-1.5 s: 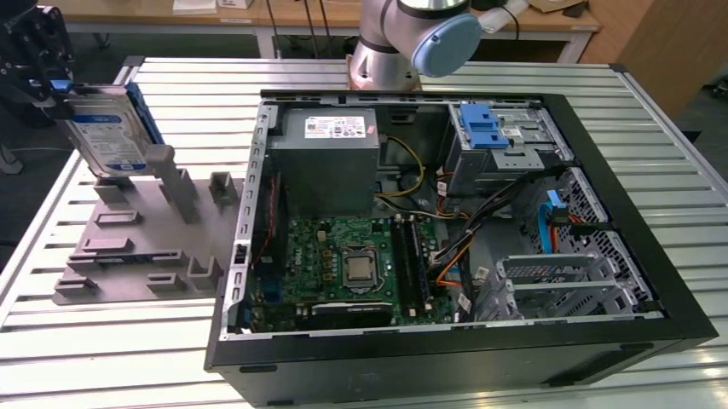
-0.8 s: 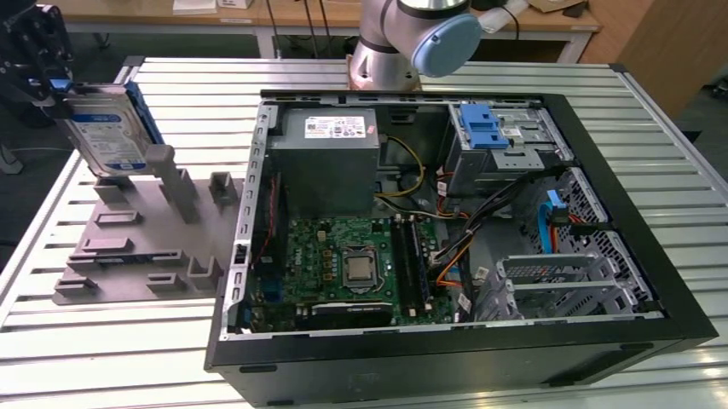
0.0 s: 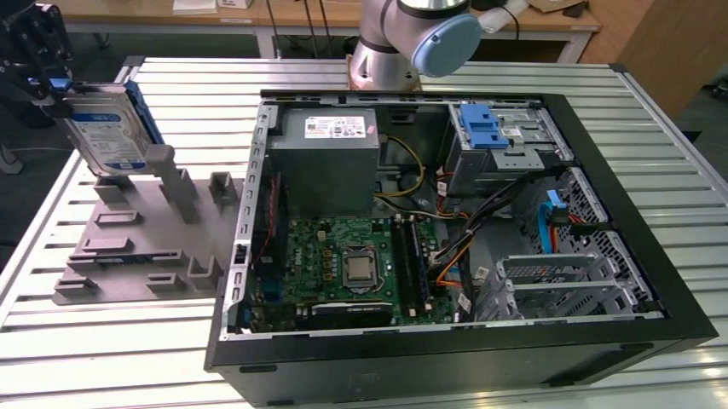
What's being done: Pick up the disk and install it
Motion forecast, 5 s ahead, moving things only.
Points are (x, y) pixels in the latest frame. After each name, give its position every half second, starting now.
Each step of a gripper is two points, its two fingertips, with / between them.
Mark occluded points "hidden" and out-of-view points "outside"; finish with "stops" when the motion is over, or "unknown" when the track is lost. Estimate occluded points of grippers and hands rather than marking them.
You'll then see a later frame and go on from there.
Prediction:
hard disk in blue caddy: (108, 127) (108, 126) (107, 125) (105, 122) (104, 118) (102, 115) (100, 111) (98, 106) (94, 99) (91, 94) (88, 89)
gripper: (74, 104)/(65, 118) (73, 103)/(64, 117) (72, 101)/(63, 115) (70, 98)/(61, 112) (69, 96)/(59, 110) (66, 92)/(56, 106) (62, 86)/(52, 100) (58, 80)/(48, 94) (52, 72)/(42, 85) (48, 65)/(37, 79) (44, 59)/(33, 73)

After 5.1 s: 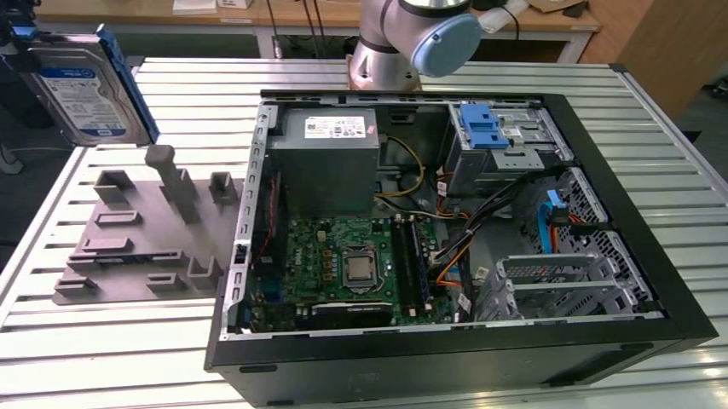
hard disk in blue caddy: (88, 87) (84, 82) (81, 76) (78, 71) (75, 66) (72, 61) (69, 55) (67, 49) (64, 43) (62, 38) (59, 33)
gripper: (44, 58)/(32, 72) (39, 52)/(28, 65) (35, 45)/(23, 59) (32, 40)/(20, 54) (28, 35)/(16, 48) (24, 28)/(11, 42) (20, 22)/(7, 35) (15, 15)/(2, 28) (10, 7)/outside outside outside

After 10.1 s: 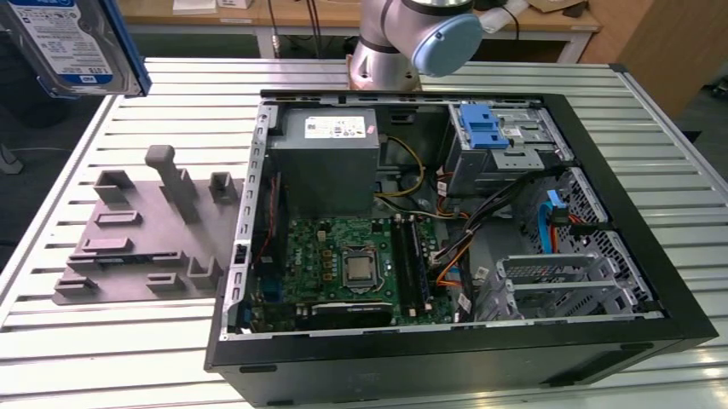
hard disk in blue caddy: (73, 27) (74, 27) (75, 27) (77, 27) (78, 27) (81, 27) (83, 27) (85, 27) (88, 27) (92, 27) (98, 27)

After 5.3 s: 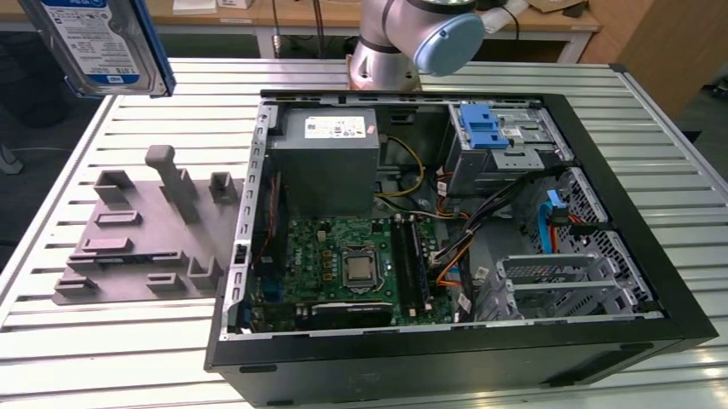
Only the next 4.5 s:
hard disk in blue caddy: (101, 27) (104, 27) (106, 27) (108, 27) (111, 27) (114, 27) (116, 27) (119, 27) (122, 27) (127, 27)

